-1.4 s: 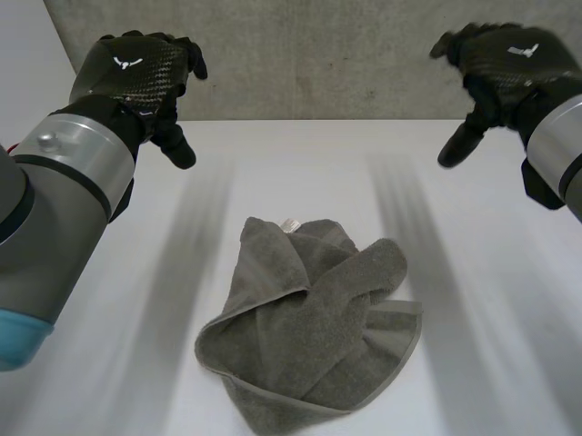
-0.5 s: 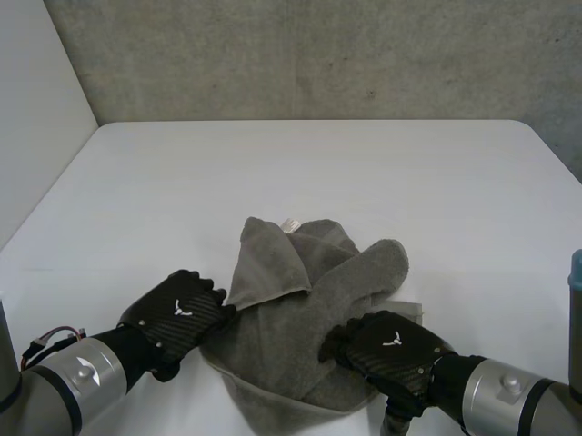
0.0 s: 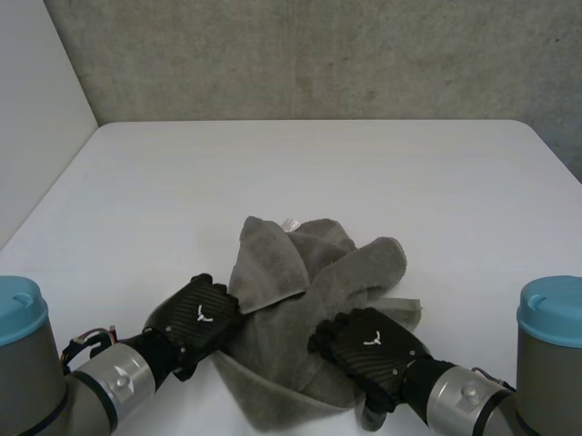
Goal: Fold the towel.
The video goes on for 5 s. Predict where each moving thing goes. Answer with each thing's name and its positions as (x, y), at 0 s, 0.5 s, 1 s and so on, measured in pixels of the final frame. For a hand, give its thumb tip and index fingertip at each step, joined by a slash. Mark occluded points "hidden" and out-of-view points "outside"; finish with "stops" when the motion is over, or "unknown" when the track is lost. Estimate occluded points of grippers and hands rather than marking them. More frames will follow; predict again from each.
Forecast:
gray towel: (306, 323) (295, 325) (283, 327) (271, 329) (303, 253) (333, 211) (361, 222) (389, 237) (392, 260) (393, 275) (366, 251)
left robot hand: (213, 347)/(240, 317) (221, 315)/(243, 292) (229, 284)/(245, 267) (236, 253)/(247, 242) (232, 186)/(245, 174) (239, 161)/(259, 134) (265, 197)/(297, 139) (310, 242)/(358, 163) (330, 301)/(371, 255) (281, 242)/(304, 214) (260, 189)/(277, 167)
right robot hand: (369, 426)/(312, 349) (321, 415)/(285, 349) (272, 404)/(258, 349) (224, 393)/(231, 350) (325, 224)/(320, 192) (388, 145)/(373, 120) (393, 202)/(374, 176) (400, 250)/(376, 223) (411, 270)/(385, 244) (410, 261)/(383, 231) (376, 210)/(356, 186)

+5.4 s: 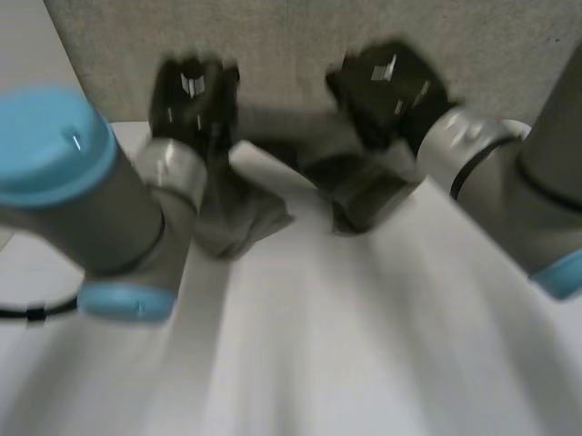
gray towel: (302, 170) (298, 199) (295, 229) (291, 258) (282, 243) (272, 227) (269, 221) (267, 258) (270, 197) (276, 146) (290, 221)
left robot hand: (222, 145)/(234, 123) (209, 182)/(224, 157) (195, 219)/(215, 190) (182, 256)/(206, 224) (141, 209)/(161, 183) (101, 163)/(117, 143) (88, 154)/(102, 134) (125, 247)/(138, 230) (121, 182)/(133, 168) (107, 112)/(117, 99) (105, 184)/(111, 168)
right robot hand: (366, 141)/(342, 111) (366, 201)/(343, 172) (367, 262)/(344, 234) (368, 322)/(345, 295) (362, 330)/(338, 283) (355, 338)/(331, 270) (365, 305)/(344, 264) (402, 295)/(377, 269) (394, 223)/(370, 199) (375, 177)/(351, 142) (372, 277)/(332, 206)

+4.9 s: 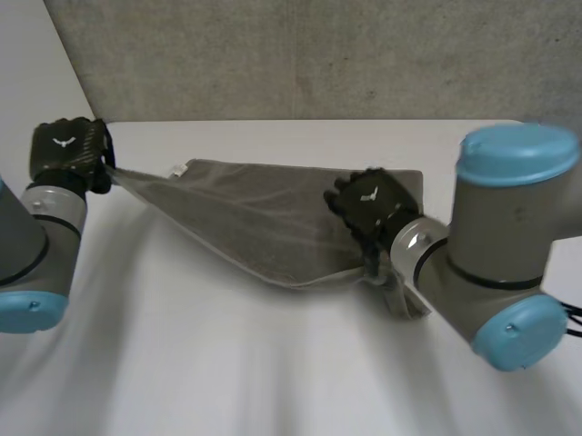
gray towel: (291, 221) (287, 224) (283, 228) (278, 232) (301, 242) (325, 252) (318, 187) (301, 142) (303, 234) (313, 238) (306, 227)
left robot hand: (105, 183)/(112, 168) (101, 185)/(108, 170) (96, 186)/(104, 171) (92, 187)/(100, 173) (91, 198)/(101, 180) (90, 209)/(103, 187) (91, 139)/(101, 117) (67, 132)/(77, 109) (93, 239)/(105, 218) (126, 208)/(137, 176) (152, 207)/(161, 134)
right robot hand: (371, 275)/(329, 200) (376, 286)/(345, 229) (381, 296)/(361, 258) (387, 307)/(376, 287) (462, 264)/(444, 238) (538, 221)/(512, 190) (523, 166)/(499, 136) (518, 155)/(495, 124) (499, 249)/(470, 220) (477, 203)/(452, 170) (457, 195)/(427, 134)

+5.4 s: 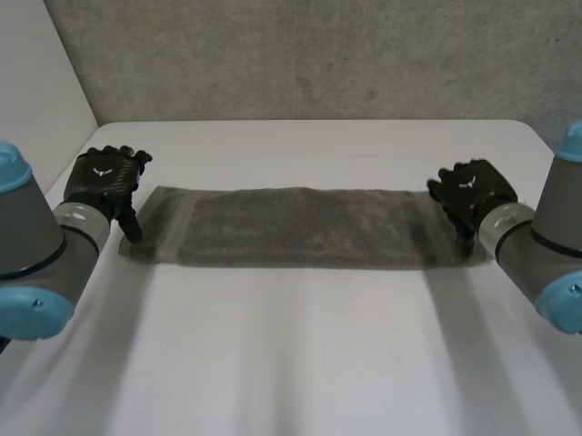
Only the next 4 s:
gray towel: (306, 228) (306, 227) (307, 232) (309, 237) (310, 238) (305, 237) (278, 238) stops
left robot hand: (136, 239)/(149, 159) (151, 252)/(166, 170) (169, 243)/(183, 160) (187, 235)/(201, 151) (213, 237)/(231, 152) (213, 233)/(230, 146) (202, 213)/(212, 121) (232, 249)/(247, 165) (236, 229)/(253, 140)
right robot hand: (465, 253)/(431, 186) (477, 255)/(458, 222) (381, 260)/(358, 223) (284, 265)/(258, 225) (343, 263)/(309, 203) (371, 264)/(350, 230) (249, 289)/(219, 257) (305, 258)/(282, 190) (316, 223)/(292, 142)

